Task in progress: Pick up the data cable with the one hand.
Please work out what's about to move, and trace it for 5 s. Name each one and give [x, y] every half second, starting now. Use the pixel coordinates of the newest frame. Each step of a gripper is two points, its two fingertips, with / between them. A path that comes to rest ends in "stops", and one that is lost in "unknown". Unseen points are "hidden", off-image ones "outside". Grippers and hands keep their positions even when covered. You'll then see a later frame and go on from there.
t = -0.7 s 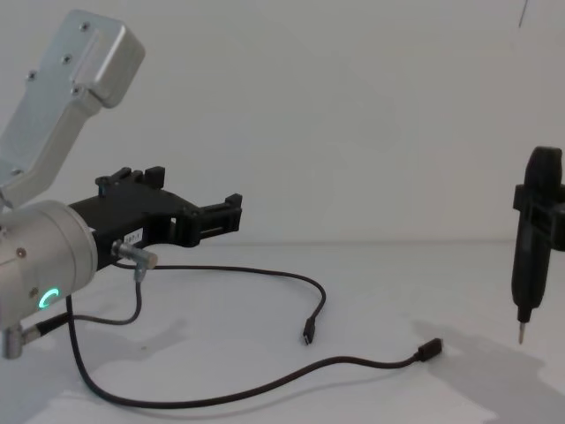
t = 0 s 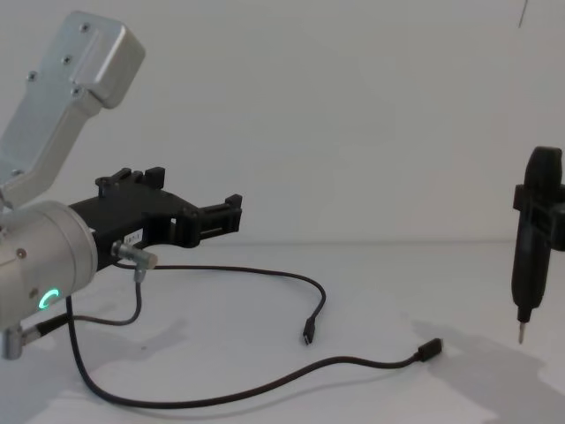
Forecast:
black data cable: [240, 348] [240, 348] [240, 348] [240, 348] [240, 348] [240, 348] [240, 348] [240, 348] [239, 347] [235, 343] [232, 337]
left gripper: [236, 212]/[156, 181] [237, 212]/[158, 181] [241, 218]/[163, 185] [254, 241]/[185, 204] [282, 284]/[221, 243] [321, 325]/[263, 281] [350, 350]/[292, 304] [368, 366]/[313, 322] [364, 363]/[330, 334] [353, 354]/[343, 342] [350, 342]/[345, 335]

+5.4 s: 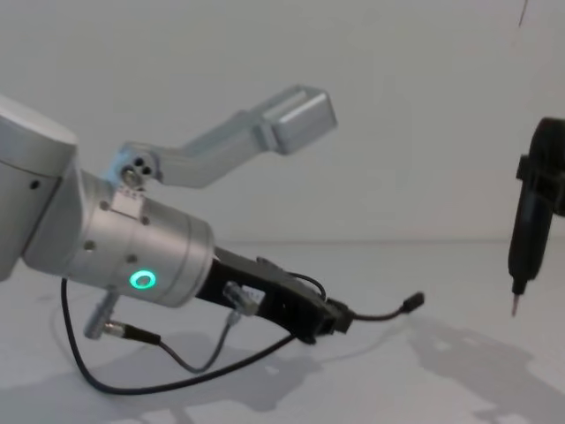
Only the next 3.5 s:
black data cable: [230, 327] [226, 313] [222, 299] stops
black voltage tester pen: [536, 206] [530, 154] [524, 102] [501, 107] [484, 117] [476, 124] [473, 132] [474, 137]
left gripper: [348, 322]/[343, 314] [330, 295]/[327, 287] [313, 269]/[310, 261] [308, 266]/[306, 259] stops
right gripper: [536, 180]/[522, 167] [535, 120]/[520, 111] [535, 59]/[518, 55] [509, 64]/[495, 60] [489, 73]/[478, 70] [481, 80]/[470, 77] [478, 91]/[468, 87] [478, 95]/[468, 92]

